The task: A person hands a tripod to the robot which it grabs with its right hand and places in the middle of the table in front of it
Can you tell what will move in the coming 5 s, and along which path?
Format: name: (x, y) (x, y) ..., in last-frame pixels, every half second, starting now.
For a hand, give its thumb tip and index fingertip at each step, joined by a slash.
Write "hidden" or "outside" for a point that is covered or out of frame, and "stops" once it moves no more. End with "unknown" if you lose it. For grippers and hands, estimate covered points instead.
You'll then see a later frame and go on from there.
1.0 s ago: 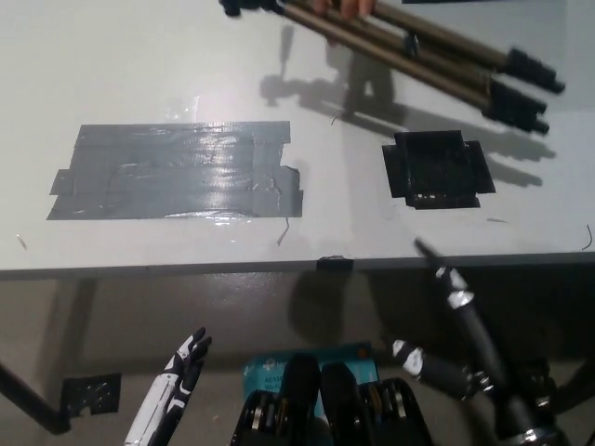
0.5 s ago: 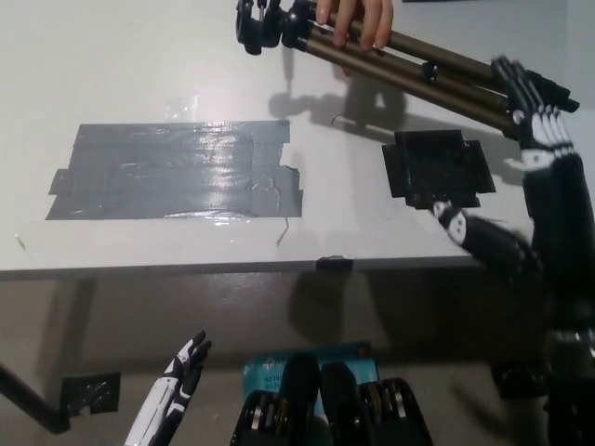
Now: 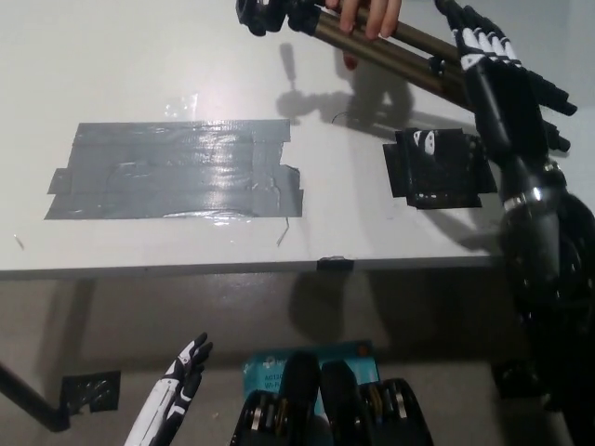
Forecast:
folded bronze and black tripod: (420, 57) (428, 53) (436, 24) (439, 33) (438, 68) (438, 139) (445, 156) (447, 163) stops
left robot hand: (200, 371)/(205, 334) (201, 374)/(207, 334) (204, 371)/(211, 331) (206, 365)/(214, 325) (210, 362)/(218, 319) (214, 362)/(221, 319) (215, 363)/(222, 320) (215, 363)/(221, 321) (216, 362)/(222, 323) (217, 357)/(223, 319) (218, 351)/(224, 313)
right robot hand: (408, 132)/(438, 1) (414, 111)/(416, 0) (432, 51)/(444, 0) (429, 59)/(452, 1) (427, 92)/(441, 40) (423, 163)/(424, 96) (423, 180)/(436, 96) (426, 182)/(450, 91) (451, 153)/(494, 51) (474, 138)/(543, 9) (466, 171)/(548, 15)
human hand: (351, 66)/(331, 6) (358, 64)/(336, 3) (373, 51)/(365, 6) (375, 48)/(377, 3) outside outside outside outside outside outside outside

